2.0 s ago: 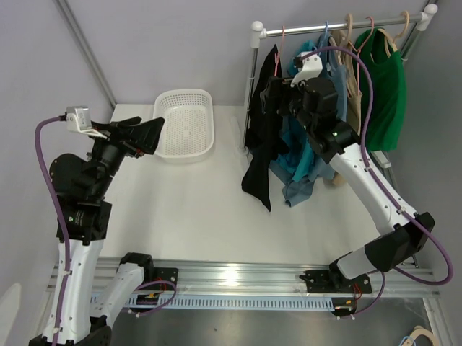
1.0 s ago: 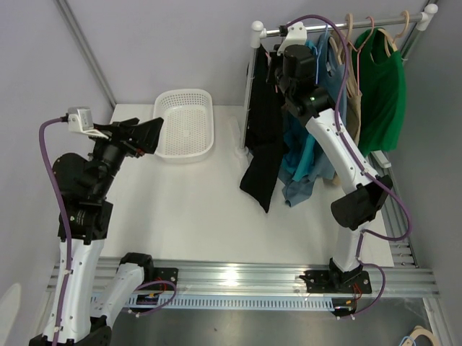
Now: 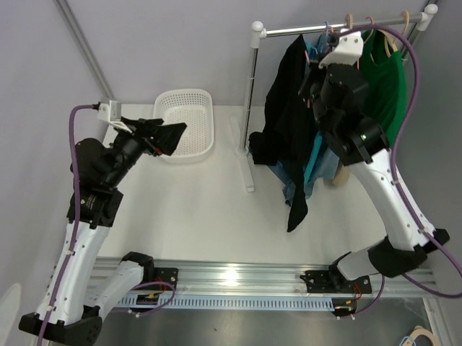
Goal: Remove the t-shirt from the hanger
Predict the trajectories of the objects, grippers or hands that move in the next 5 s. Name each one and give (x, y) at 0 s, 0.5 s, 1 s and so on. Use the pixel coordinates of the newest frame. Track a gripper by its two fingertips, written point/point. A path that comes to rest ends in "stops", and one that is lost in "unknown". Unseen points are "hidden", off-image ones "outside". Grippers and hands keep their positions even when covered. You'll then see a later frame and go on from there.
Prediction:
black t-shirt: (287, 126) (294, 161) (297, 179) (300, 191) (289, 189) (269, 175) (267, 170) (268, 157) (271, 171) (268, 178) (256, 173)
pink wire hanger: (308, 92) (312, 132) (301, 153) (298, 169) (294, 159) (280, 121) (280, 110) (285, 93) (292, 104) (298, 123) (315, 148)
robot's left gripper: (163, 119)/(184, 123) (201, 137)/(218, 157) (206, 162)/(223, 185) (211, 169)/(227, 191) (212, 167)/(228, 190) (234, 178)/(258, 200) (226, 177)/(252, 195) (254, 193)/(254, 193) (272, 253)/(272, 253) (255, 198)/(255, 198) (242, 165)/(242, 165)
robot's right gripper: (310, 68)/(310, 68) (316, 114)/(316, 114) (294, 129)/(294, 129) (291, 160)/(291, 160) (293, 130)/(293, 130) (276, 88)/(276, 88) (273, 85)/(273, 85) (281, 81)/(281, 81) (302, 77)/(302, 77) (288, 99)/(289, 99) (310, 122)/(310, 122)

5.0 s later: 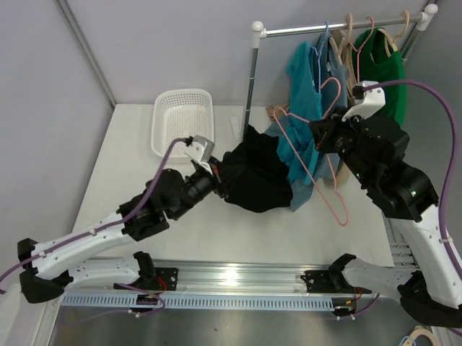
black t-shirt: (256, 173) (216, 132) (183, 123) (185, 131) (187, 140) (189, 148) (191, 153) stops
pink wire hanger: (316, 150) (298, 111) (293, 81) (288, 82) (282, 84) (276, 85) (266, 83) (272, 85) (255, 83) (261, 81) (264, 83)
robot's left gripper: (242, 164)/(242, 164) (192, 58)/(192, 58) (173, 2)/(173, 2) outside (189, 79)/(189, 79) (192, 108)/(198, 103) (176, 104)/(196, 92) (171, 78)/(194, 69) (170, 76)/(194, 68) (169, 79)/(194, 72) (170, 86)/(194, 79)
robot's right gripper: (310, 122)/(310, 122) (292, 84)/(292, 84) (284, 54)/(285, 54) (273, 58)/(273, 58) (269, 63)/(269, 63) (268, 64)/(268, 64) (249, 70)/(266, 66) (285, 58)/(308, 54) (301, 59)/(317, 59) (301, 60)/(317, 60) (308, 62)/(327, 62)

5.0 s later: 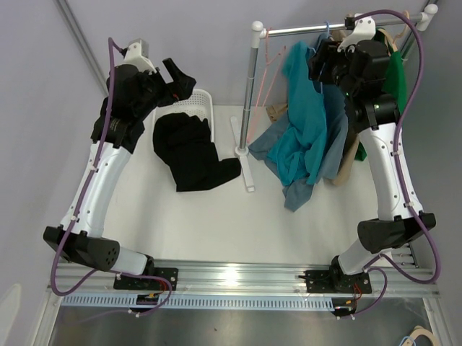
teal t-shirt: (302, 123) (302, 123) (299, 120) (298, 126) (297, 156) (296, 159) (295, 159) (295, 171) (296, 195) (293, 180) (285, 177)
light blue wire hanger: (320, 81) (320, 81) (317, 76) (317, 88) (318, 136) (317, 138) (314, 137) (313, 138) (313, 142) (315, 154) (312, 150)
robot's left gripper: (170, 87)/(194, 80) (167, 86)/(192, 80) (164, 84)/(189, 78) (166, 93)/(194, 92) (221, 164)/(247, 183) (248, 201)/(270, 225) (273, 209)/(293, 232) (295, 216)/(295, 216) (300, 270)/(300, 270) (289, 222)/(289, 222) (287, 181)/(287, 181)
robot's right gripper: (309, 61)/(329, 61) (305, 59)/(322, 59) (315, 54)/(315, 54) (316, 67)/(316, 67) (328, 114)/(328, 114) (326, 118)/(326, 118) (321, 117)/(321, 117) (321, 114)/(321, 114) (323, 112)/(323, 112) (314, 120)/(314, 120) (309, 143)/(309, 143)

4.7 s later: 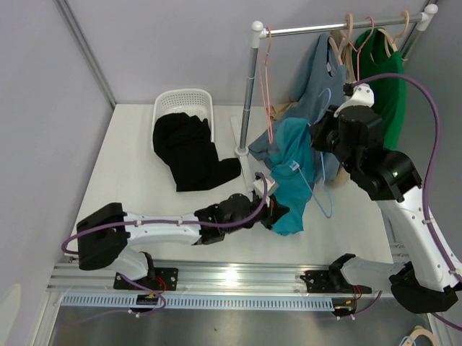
teal t-shirt: (292, 175) (282, 179) (273, 182) (245, 171) (225, 142) (218, 122) (209, 132) (212, 139) stops
light blue wire hanger: (315, 159) (311, 146) (306, 134) (301, 106) (295, 83) (290, 78) (286, 79) (283, 82) (279, 84) (275, 83) (272, 82)
robot's left gripper: (289, 208)/(289, 208) (278, 187)/(278, 187) (251, 187)/(251, 187) (210, 142)/(210, 142) (203, 54)/(203, 54) (174, 31)/(174, 31) (180, 87)/(180, 87) (179, 115)/(198, 105) (163, 73)/(188, 65) (183, 96)/(209, 92) (185, 94)/(211, 91)
robot's right gripper: (312, 128)/(312, 128) (312, 147)/(312, 147) (307, 113)/(307, 113) (295, 69)/(295, 69) (291, 56)/(291, 56) (289, 54)/(289, 54) (279, 55)/(279, 55) (271, 59)/(273, 58) (287, 62)/(300, 61) (336, 57)/(355, 59) (336, 55)/(351, 56)

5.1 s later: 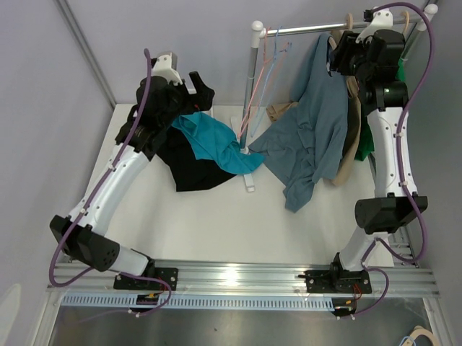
grey-blue t-shirt: (308, 133) (303, 133) (301, 134) (298, 145) (295, 156) (290, 168) (287, 171) (286, 177) (279, 212) (275, 224) (283, 207)
beige plastic hanger: (342, 72) (335, 71) (331, 70) (327, 94) (322, 117) (320, 132) (319, 133) (317, 131) (313, 133) (311, 136) (310, 138)
robot's left gripper: (187, 95)/(213, 91) (192, 92)/(218, 90) (197, 87)/(224, 88) (180, 68)/(209, 73) (204, 99)/(231, 110) (255, 180)/(273, 209) (272, 200)/(289, 227) (292, 218)/(292, 218) (275, 279)/(275, 279) (262, 297)/(262, 297) (276, 257)/(276, 257)
robot's right gripper: (331, 55)/(346, 56) (334, 51)/(334, 51) (331, 48)/(331, 48) (344, 50)/(344, 50) (322, 96)/(322, 96) (323, 123)/(323, 123) (321, 120)/(321, 120) (321, 118)/(322, 118) (316, 121)/(316, 121) (317, 120)/(317, 120) (313, 119)/(313, 119)

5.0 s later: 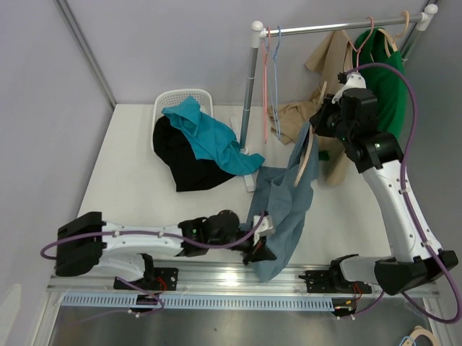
grey-blue t-shirt: (284, 205) (278, 205) (273, 203) (267, 196) (247, 171) (234, 133) (217, 121) (217, 138) stops
beige plastic hanger: (310, 138) (313, 146) (308, 153) (313, 141) (301, 109) (297, 87) (289, 77) (286, 79) stops
robot's left gripper: (277, 256)/(277, 256) (287, 226)/(287, 226) (283, 210)/(283, 210) (279, 197)/(279, 197) (210, 140)/(210, 140) (212, 48)/(212, 48) (165, 17)/(165, 17) (164, 55)/(164, 55) (179, 104)/(201, 98) (202, 118)/(228, 117) (205, 156)/(227, 149)
robot's right gripper: (313, 119)/(313, 119) (311, 119)/(311, 119) (307, 130)/(307, 130) (316, 114)/(316, 114) (300, 81)/(300, 81) (300, 57)/(300, 57) (288, 54)/(288, 54) (279, 58)/(279, 58) (272, 68)/(287, 63) (278, 63)/(301, 56) (284, 72)/(310, 65)

